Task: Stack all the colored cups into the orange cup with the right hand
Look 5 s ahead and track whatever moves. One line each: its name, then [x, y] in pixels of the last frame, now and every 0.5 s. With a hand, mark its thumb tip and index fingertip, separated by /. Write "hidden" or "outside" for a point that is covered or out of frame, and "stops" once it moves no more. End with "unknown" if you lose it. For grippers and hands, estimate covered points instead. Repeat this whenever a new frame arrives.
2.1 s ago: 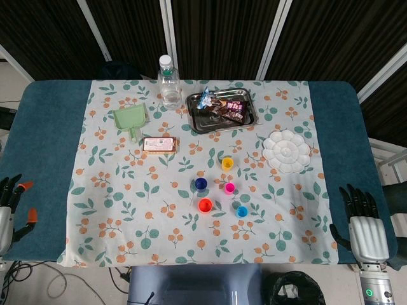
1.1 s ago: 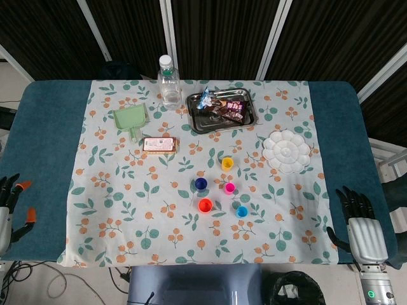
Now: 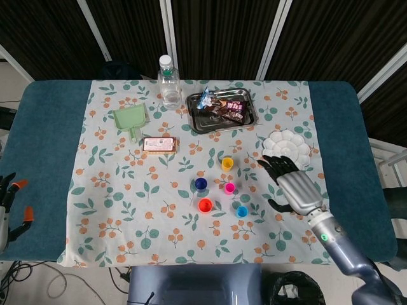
dark blue cup: [201, 184] [201, 184] [201, 184] [201, 184] [201, 184] [201, 184] [202, 184] [200, 184] [203, 186] [207, 200] [204, 203]
right robot hand: [269, 200]/[258, 161] [215, 196]/[202, 165] [199, 194]/[188, 169] [199, 193]/[191, 172] [200, 193]/[193, 174] [205, 195]/[196, 175] [207, 195]/[198, 177] [205, 194]/[197, 177] [206, 193]/[199, 179] [210, 208]/[202, 193] [208, 211]/[199, 196]

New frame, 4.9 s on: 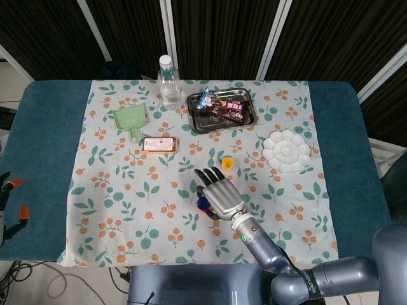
right robot hand: [207, 211]/[199, 196] [209, 212]/[201, 197] [209, 213]/[202, 198] [213, 205]/[200, 174] [226, 168]/[220, 136] [226, 161]/[220, 134] [225, 169]/[219, 144] [227, 171]/[222, 149] [229, 171]/[225, 154] [230, 172]/[227, 157] [228, 171]/[225, 158]

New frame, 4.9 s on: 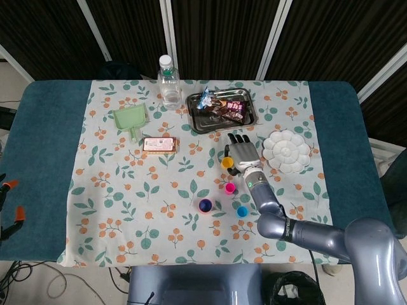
yellow cup: [227, 163] [222, 170] [218, 192] [213, 205] [209, 205] [209, 206] stops
right robot hand: [229, 169]/[226, 156] [225, 177]/[219, 163] [222, 200]/[215, 185] [217, 212]/[210, 198] [213, 213]/[206, 198] [212, 213]/[206, 199] [214, 213]/[200, 182] [231, 220]/[218, 191] [240, 221]/[230, 197] [244, 220]/[238, 203] [243, 219]/[238, 205]

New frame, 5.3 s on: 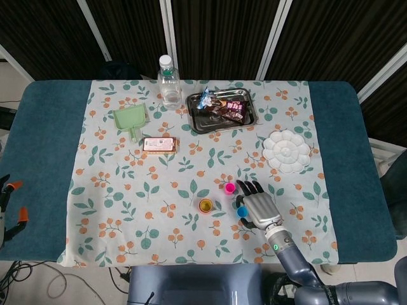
light blue cup: [242, 212] [242, 211] [233, 202] [216, 198] [208, 199] [209, 202] [209, 205] stops
right robot hand: [242, 219]/[238, 206] [242, 218]/[238, 205] [234, 210]/[228, 196] [218, 206]/[211, 192] [209, 207]/[202, 193] [210, 210]/[203, 196] [210, 212]/[204, 198] [211, 212]/[201, 191] [219, 206]/[207, 175] [232, 198]/[224, 172] [234, 198]/[228, 179]

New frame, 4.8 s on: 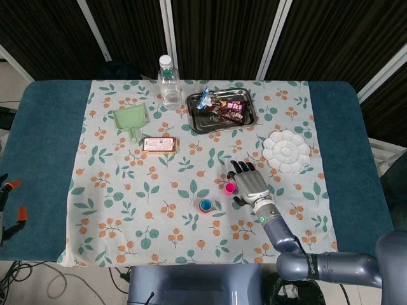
pink cup: [230, 189] [230, 189] [230, 189] [230, 189] [230, 189] [230, 189] [223, 192] [213, 201] [210, 204] stops
right robot hand: [235, 198]/[228, 178] [233, 197]/[228, 181] [231, 195]/[227, 182] [230, 194]/[226, 182] [230, 194]/[226, 182] [230, 194]/[226, 182] [223, 199]/[219, 186] [214, 208]/[208, 195] [212, 211]/[206, 198] [211, 211]/[206, 198] [219, 207]/[213, 186]

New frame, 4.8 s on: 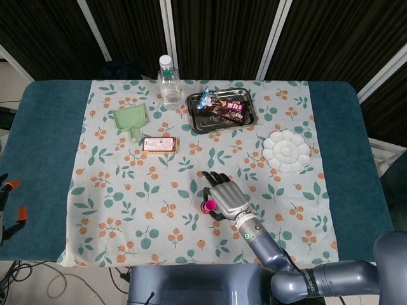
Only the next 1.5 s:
right robot hand: [211, 212]/[206, 200] [231, 200]/[223, 166] [283, 206]/[283, 164] [323, 223]/[330, 182]

